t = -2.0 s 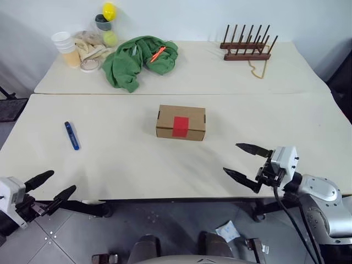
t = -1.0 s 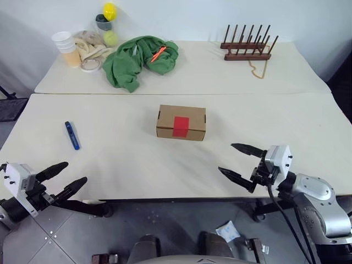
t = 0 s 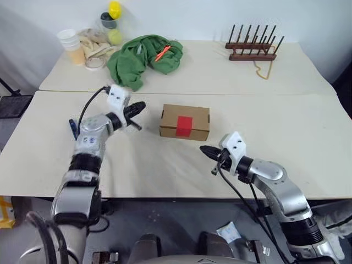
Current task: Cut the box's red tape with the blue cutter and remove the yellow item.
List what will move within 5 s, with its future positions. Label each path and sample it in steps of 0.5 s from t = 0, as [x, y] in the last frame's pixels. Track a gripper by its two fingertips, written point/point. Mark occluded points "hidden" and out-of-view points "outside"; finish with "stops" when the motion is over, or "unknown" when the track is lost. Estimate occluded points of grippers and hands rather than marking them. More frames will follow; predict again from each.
cardboard box with red tape: [185, 123] [190, 123] [206, 129] [197, 135] [197, 136] [195, 140] [194, 140] [192, 141] [198, 141] stops
blue cutter: [75, 134] [74, 135] [70, 136] [71, 136] [71, 135] [71, 135] [70, 136] [68, 138] [75, 134] stops
left gripper: [144, 103]/[145, 105] [168, 101]/[169, 103] [184, 125]/[184, 127] [180, 149]/[180, 151] [185, 150]/[185, 152] [185, 154]/[185, 156] [136, 142]/[143, 148] [47, 134]/[71, 147] outside [39, 146]/[67, 140] [68, 137]/[88, 137]
right gripper: [200, 147]/[200, 148] [197, 150]/[196, 152] [215, 142]/[215, 144] [219, 140]/[218, 143] [215, 129]/[215, 131] [214, 131]/[214, 134] [224, 123]/[221, 134] [228, 116]/[222, 147] [224, 121]/[219, 155] [228, 124]/[225, 159] [227, 123]/[223, 156]

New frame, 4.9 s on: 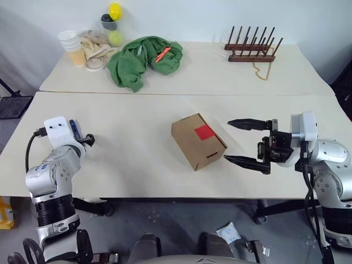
blue cutter: [76, 134] [80, 137] [99, 146] [130, 167] [182, 179] [195, 180] [196, 180] [196, 179] [196, 179] [197, 179] [200, 177]
left gripper: [65, 135]/[91, 136] [79, 143]/[83, 142] [93, 153]/[95, 155] [120, 170]/[119, 175] [171, 175]/[170, 181] [182, 177]/[181, 183] [182, 177]/[181, 183] [182, 177]/[181, 183] [182, 177]/[181, 183] [184, 176]/[183, 182] [186, 174]/[185, 180]
right gripper: [227, 123]/[223, 156] [229, 123]/[223, 156] [236, 127]/[230, 160] [237, 141]/[233, 171] [227, 174]/[224, 188] [212, 177]/[212, 181] [202, 178]/[202, 181] [195, 180]/[194, 184] [201, 178]/[201, 181] [200, 176]/[199, 179] [210, 173]/[206, 179]

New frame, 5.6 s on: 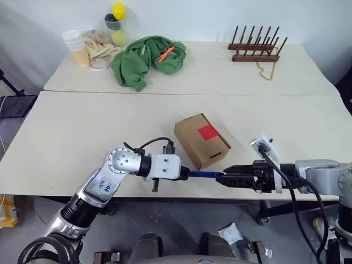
blue cutter: [202, 174] [207, 173] [208, 171] [208, 172] [206, 174] [208, 174] [207, 174] [213, 178] [258, 165] [251, 113] [229, 111]
left gripper: [190, 171]/[189, 177] [195, 170]/[194, 176] [195, 168]/[194, 174] [195, 168]/[194, 175] [193, 170]/[192, 177] [195, 170]/[194, 177] [194, 170]/[193, 177] [169, 164]/[167, 183] [168, 141]/[168, 143] [197, 118]/[197, 120] [200, 125]/[200, 127]
right gripper: [223, 170]/[215, 179] [209, 171]/[202, 177] [205, 169]/[202, 173] [207, 172]/[203, 175] [208, 173]/[206, 176] [206, 173]/[203, 176] [205, 173]/[203, 176] [223, 177]/[220, 180] [272, 165]/[268, 170] [261, 114]/[257, 118] [237, 111]/[234, 115]

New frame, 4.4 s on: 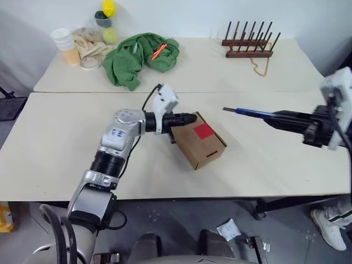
blue cutter: [256, 114] [230, 111] [225, 115] [226, 122] [226, 129] [239, 128] [268, 119] [282, 125] [284, 133] [285, 136] [287, 139]
left gripper: [197, 117]/[197, 119] [200, 125]/[200, 127] [199, 126]/[199, 128] [199, 127]/[199, 129] [199, 127]/[199, 130] [199, 128]/[199, 130] [199, 128]/[199, 130] [191, 120]/[191, 122] [171, 129]/[171, 131] [155, 152]/[155, 154] [174, 146]/[174, 148]
right gripper: [267, 114]/[263, 119] [238, 111]/[235, 114] [233, 115]/[229, 118] [234, 122]/[230, 126] [234, 129]/[231, 133] [248, 130]/[245, 133] [279, 123]/[275, 126] [292, 131]/[288, 134] [279, 135]/[273, 140] [243, 129]/[239, 136] [218, 145]/[218, 148]

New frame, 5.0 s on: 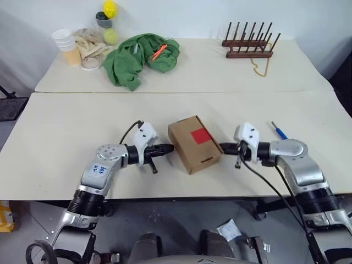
cardboard box with red tape: [195, 145] [190, 152] [192, 153] [191, 153] [191, 153] [191, 153] [194, 153] [198, 153] stops
left gripper: [174, 146]/[174, 148] [173, 148]/[173, 150] [174, 156]/[174, 158] [182, 152]/[182, 154] [189, 148]/[189, 150] [194, 145]/[194, 147] stops
right gripper: [218, 145]/[218, 148] [209, 158]/[209, 161] [211, 151]/[211, 153] [209, 150]/[209, 153] [208, 150]/[207, 152] [208, 150]/[207, 152] [213, 153]/[212, 155] [215, 157]/[214, 159] [217, 159]/[217, 161] [216, 152]/[215, 154] [211, 150]/[210, 152]

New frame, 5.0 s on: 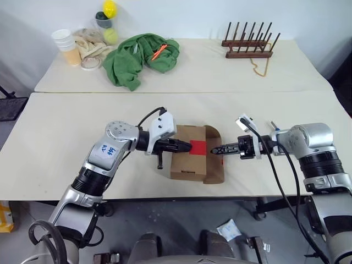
cardboard box with red tape: [198, 154] [196, 154] [218, 148] [239, 143] [252, 137] [251, 135] [245, 137] [241, 139] [236, 141] [236, 141] [233, 142]
left gripper: [193, 146]/[192, 148] [190, 146]/[190, 148] [210, 147]/[209, 150] [229, 149]/[229, 151] [235, 147]/[235, 149] [224, 146]/[224, 148] [210, 143]/[210, 145] [215, 145]/[215, 147] [243, 152]/[242, 154] [225, 155]/[224, 157] [210, 158]/[209, 160]
right gripper: [211, 150]/[210, 152] [208, 149]/[206, 151] [229, 143]/[227, 145] [249, 137]/[248, 139] [263, 130]/[262, 132] [261, 127]/[261, 129] [257, 127]/[256, 129] [255, 129]/[254, 131] [250, 130]/[250, 132] [252, 131]/[251, 133] [252, 133]/[252, 135]

